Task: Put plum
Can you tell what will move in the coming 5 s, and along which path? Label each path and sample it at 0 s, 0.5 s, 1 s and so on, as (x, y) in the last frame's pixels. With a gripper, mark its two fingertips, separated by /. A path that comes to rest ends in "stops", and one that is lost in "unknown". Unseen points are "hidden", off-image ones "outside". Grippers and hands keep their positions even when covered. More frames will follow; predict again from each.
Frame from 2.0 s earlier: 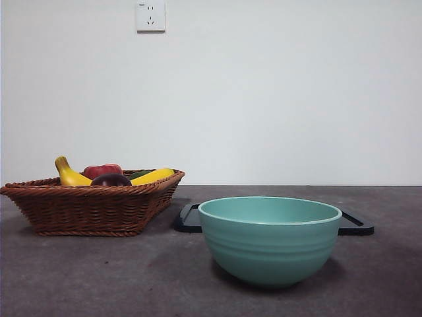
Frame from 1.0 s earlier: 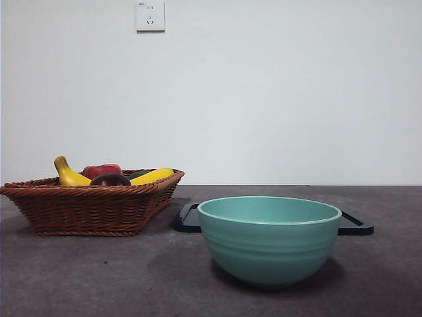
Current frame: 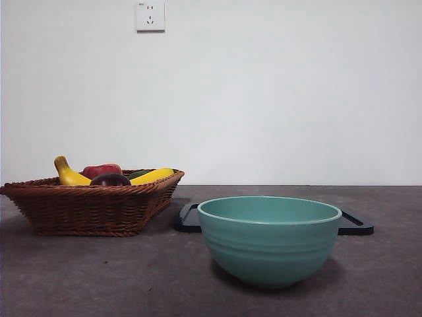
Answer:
dark purple plum: (111, 192) (111, 192) (111, 192) (111, 192) (111, 192) (110, 191) (118, 134) (225, 88) (262, 201) (266, 232) (270, 230)
left gripper: outside outside outside (46, 77)/(96, 57) (80, 153)/(127, 145) (87, 195)/(131, 192) (99, 136)/(138, 137) (203, 102)/(253, 91) (239, 204)/(286, 210) (246, 227)/(294, 232) (249, 197)/(301, 203)

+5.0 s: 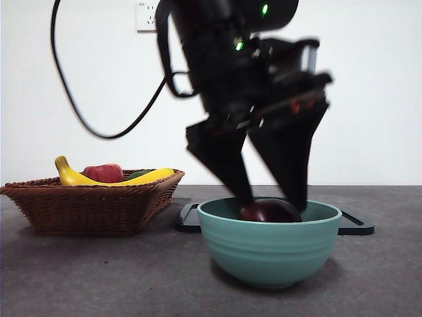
dark purple plum: (270, 230) (270, 230) (270, 230) (270, 230) (270, 230) (270, 230) (264, 216) (256, 169) (268, 153) (264, 183) (262, 193)
teal bowl: (270, 241) (270, 241) (270, 241) (270, 241) (270, 241) (270, 241) (263, 227) (254, 179) (265, 160) (263, 190) (262, 199)
left gripper: (251, 204)/(304, 211) (197, 36)/(238, 12) (84, 22)/(118, 1) (68, 64)/(99, 16) (64, 78)/(95, 20) stops
right gripper: outside outside outside outside (338, 135)/(385, 165) (313, 188)/(349, 201) (298, 209)/(308, 212) (291, 165)/(299, 168) (296, 150)/(303, 153) (292, 179)/(298, 181) (301, 144)/(317, 151)

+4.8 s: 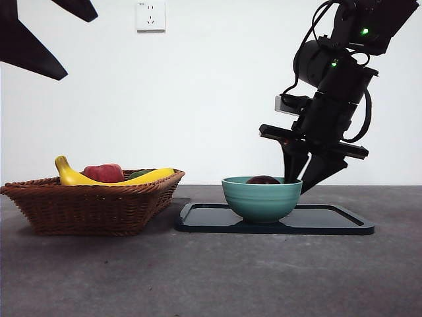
left gripper: (65, 77)/(96, 19) (65, 77)/(96, 19) (65, 77)/(96, 19) (65, 77)/(96, 19) (72, 71)/(103, 14) (120, 53)/(152, 6) (208, 71)/(244, 45) (240, 151)/(275, 139) (250, 186)/(284, 183) (249, 187)/(282, 184) (250, 191)/(281, 190)
right gripper: (287, 189)/(299, 194) (319, 88)/(338, 97) (358, 6)/(376, 22) (406, 0)/(407, 27) (410, 0)/(411, 24) (410, 0)/(411, 24) (410, 0)/(411, 24) (411, 0)/(413, 25) (415, 0)/(417, 27) stops

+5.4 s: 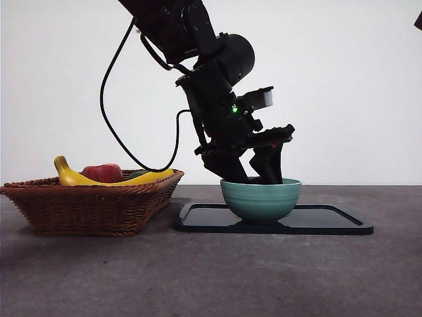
dark purple plum: (262, 193) (268, 108) (177, 31) (125, 64) (99, 126) (98, 183) (101, 193) stops
left gripper: (251, 195)/(280, 193) (254, 107)/(285, 103) (163, 30)/(194, 23) (110, 62)/(143, 57) (85, 122)/(120, 122) (84, 180)/(119, 182) (87, 151)/(122, 146) (64, 69)/(96, 47) (31, 34)/(60, 0) stops
right gripper: (415, 0)/(417, 27) (415, 0)/(417, 27) (415, 0)/(417, 27) (415, 0)/(417, 27) (415, 0)/(417, 27) (415, 0)/(417, 27) (415, 0)/(417, 27) (415, 0)/(417, 27) (415, 0)/(417, 27) (373, 32)/(389, 54) (319, 100)/(346, 114)

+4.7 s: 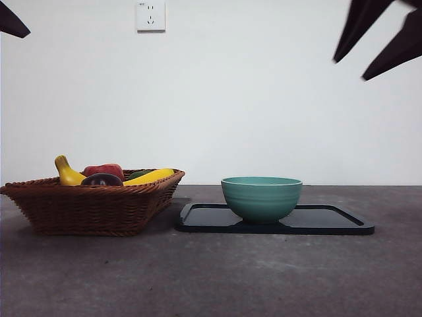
teal bowl: (262, 199) (262, 199) (262, 198) (266, 164) (279, 103) (285, 138) (278, 223) (275, 242) stops
left gripper: (28, 35)/(58, 0) (28, 35)/(58, 0) (28, 35)/(58, 0) (28, 35)/(58, 0) (28, 35)/(58, 0) (28, 35)/(58, 0) (28, 35)/(58, 0) (28, 35)/(58, 0) (28, 35)/(58, 0) (28, 35)/(58, 0) (34, 22)/(50, 3)
right gripper: (335, 61)/(364, 79) (305, 133)/(331, 144) (288, 181)/(305, 186) (296, 153)/(302, 155) (313, 90)/(320, 94) (321, 119)/(331, 123) (314, 200)/(323, 203) (308, 198)/(326, 202) (324, 56)/(345, 72) (368, 7)/(388, 34) (383, 12)/(395, 28)

